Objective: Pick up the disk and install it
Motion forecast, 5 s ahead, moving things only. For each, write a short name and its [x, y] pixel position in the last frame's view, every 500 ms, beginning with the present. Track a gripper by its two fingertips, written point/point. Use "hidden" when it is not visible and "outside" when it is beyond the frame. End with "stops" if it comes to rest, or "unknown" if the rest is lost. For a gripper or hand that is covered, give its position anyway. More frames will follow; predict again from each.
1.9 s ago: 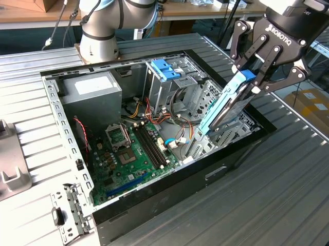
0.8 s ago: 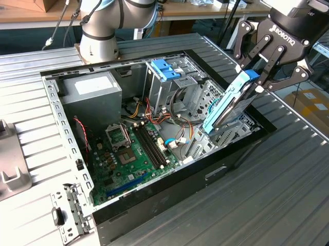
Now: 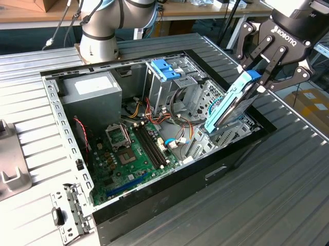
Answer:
hard disk in blue caddy: [244, 99] [245, 99] [244, 99] [244, 99] [243, 99] [241, 99] [239, 99] [237, 103] [235, 107] [233, 109] [233, 110]
gripper: [239, 84]/[250, 94] [240, 85]/[250, 95] [240, 85]/[250, 95] [239, 85]/[249, 95] [238, 85]/[248, 95] [237, 85]/[247, 95] [236, 85]/[245, 95] [234, 86]/[243, 96] [229, 96]/[238, 105] stops

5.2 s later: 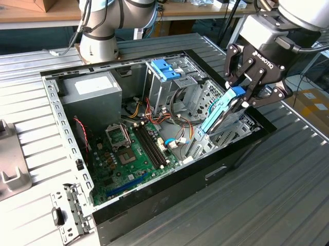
hard disk in blue caddy: [232, 110] [232, 111] [231, 113] [230, 114] [229, 115] [228, 116] [227, 117] [227, 117] [226, 118] stops
gripper: [228, 98]/[236, 108] [227, 99]/[236, 109] [226, 100]/[235, 110] [226, 102]/[234, 111] [225, 103]/[233, 112] [224, 104]/[232, 114] [223, 105]/[232, 115] [223, 107]/[231, 116] [222, 108]/[230, 117] stops

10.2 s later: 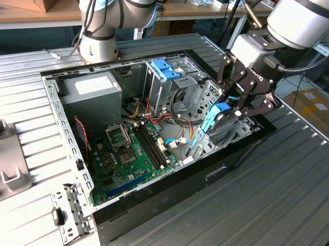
hard disk in blue caddy: [220, 124] [211, 136] [209, 138] stops
gripper: [222, 105]/[232, 117] [222, 103]/[233, 115] [223, 103]/[231, 113] [229, 107]/[230, 108] [235, 106]/[235, 106] [238, 104]/[238, 104] [241, 103]/[241, 103] [242, 103]/[242, 103] [243, 103]/[243, 103] stops

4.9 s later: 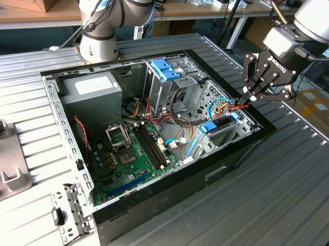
gripper: [244, 102]/[244, 102] [246, 101]/[246, 101] [246, 101]/[246, 101] [246, 101]/[246, 101] [246, 101]/[246, 101] [249, 100]/[249, 100] [252, 99]/[252, 99] [252, 99]/[253, 99] [253, 99]/[253, 99] [255, 98]/[255, 98] [255, 98]/[255, 98]

